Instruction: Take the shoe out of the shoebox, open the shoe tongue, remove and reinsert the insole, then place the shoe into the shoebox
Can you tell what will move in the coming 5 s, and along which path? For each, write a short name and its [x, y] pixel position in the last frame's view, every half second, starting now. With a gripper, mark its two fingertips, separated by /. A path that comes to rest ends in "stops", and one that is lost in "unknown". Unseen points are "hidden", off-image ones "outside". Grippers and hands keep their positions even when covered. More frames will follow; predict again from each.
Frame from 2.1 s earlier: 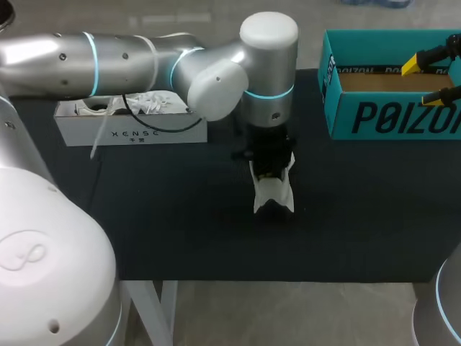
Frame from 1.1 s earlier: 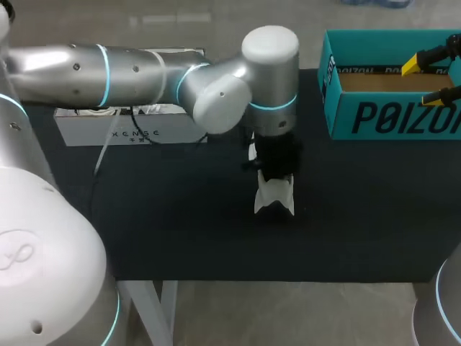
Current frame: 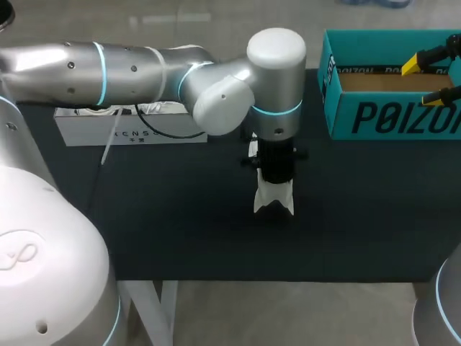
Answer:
robot's left gripper: [273, 186]/[273, 186] [279, 169]/[279, 169] [276, 158]/[271, 158] [285, 156]/[255, 161] [286, 150]/[252, 156] [282, 132]/[251, 140] [270, 121]/[264, 123] [265, 140]/[265, 140] [263, 128]/[263, 128] [275, 126]/[275, 126] [271, 141]/[271, 141]

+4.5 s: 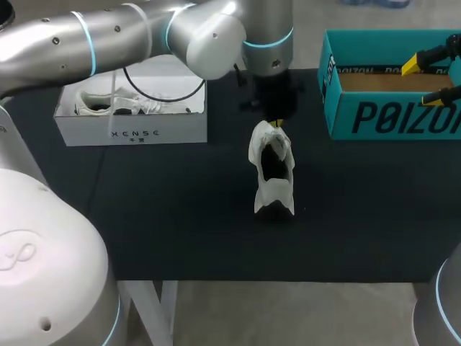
white sneaker with black logo: [273, 172] [273, 172] [273, 172] [273, 172] [273, 172] [273, 172] [273, 172] [273, 172] [274, 163] [294, 141] [278, 130]
robot's left gripper: [275, 126]/[275, 126] [271, 141]/[271, 141] [272, 148]/[272, 148] [276, 146]/[276, 146] [279, 155]/[279, 155] [277, 171]/[277, 188] [277, 177]/[277, 208] [276, 193]/[277, 214] [282, 205]/[282, 212] [277, 184]/[274, 189] [271, 172]/[267, 176]

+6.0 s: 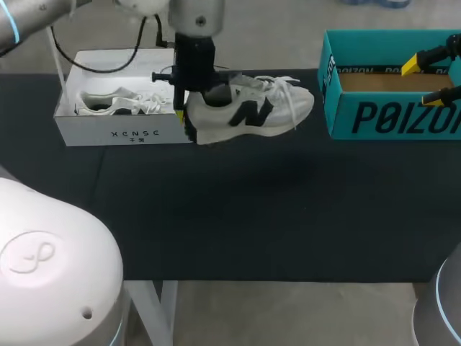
white sneaker with black logo: [246, 110] [202, 77] [165, 56] [164, 55] [155, 54] [133, 45] [125, 45] [126, 56] [131, 68] [137, 80] [139, 85]
robot's left gripper: [192, 124]/[184, 124] [145, 84]/[137, 83] [106, 66]/[99, 66] [107, 62]/[99, 62] [102, 60]/[96, 59] [75, 45]/[68, 44] [71, 42]/[65, 41] [75, 54]/[70, 53] [85, 72]/[80, 71] [99, 82]/[84, 81] [100, 63]/[69, 65]

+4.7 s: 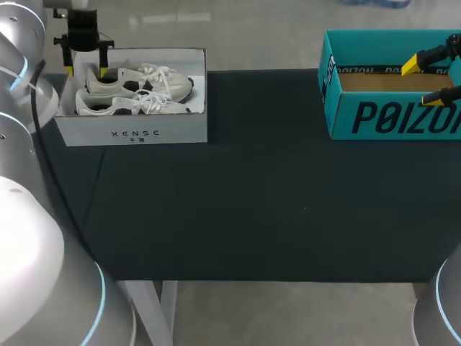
robot's left gripper: [99, 76]/[75, 75] [98, 55]/[68, 60] [93, 42]/[65, 49] [91, 44]/[65, 51] [77, 40]/[63, 46] [76, 39]/[79, 46] [70, 43]/[88, 47] [63, 41]/[93, 45] [62, 63]/[98, 71] [71, 72]/[107, 70] [75, 69]/[106, 66]
robot's right gripper: [402, 74]/[420, 100] [407, 75]/[429, 97] [426, 60]/[458, 73] [427, 55]/[460, 68] stops

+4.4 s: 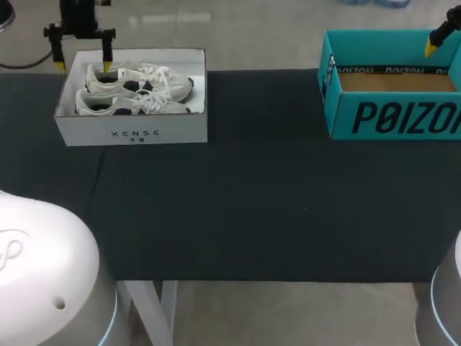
white sneaker with black logo: [133, 110] [133, 110] [133, 110] [133, 110] [133, 110] [133, 110] [133, 110] [133, 110] [133, 109] [133, 94] [135, 79]
robot's left gripper: [67, 73]/[103, 72] [76, 68]/[108, 66] [65, 76]/[97, 74] [59, 73]/[91, 70] [63, 73]/[95, 76] [72, 89]/[102, 93] [73, 100]/[102, 104] [74, 108]/[101, 109] [79, 109]/[92, 109] [79, 105]/[83, 105] [74, 79]/[78, 79]

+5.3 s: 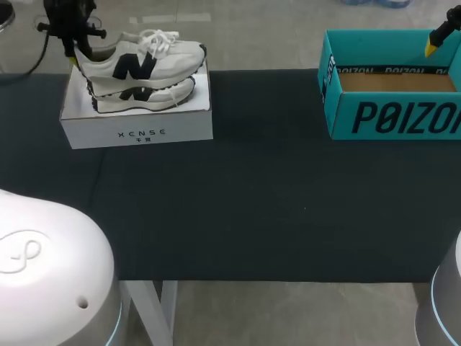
white sneaker with black logo: [138, 64] [181, 78] [219, 100] [250, 132] [264, 152] [258, 152] [273, 175] [279, 182] stops
robot's left gripper: [81, 66]/[85, 67] [119, 71]/[123, 72] [159, 101]/[163, 102] [192, 133]/[196, 134] [202, 150]/[206, 151] [197, 149]/[201, 150] [213, 169]/[217, 170] [214, 169]/[230, 172] [184, 140]/[217, 153] [179, 138]/[198, 155] [187, 113]/[197, 138]

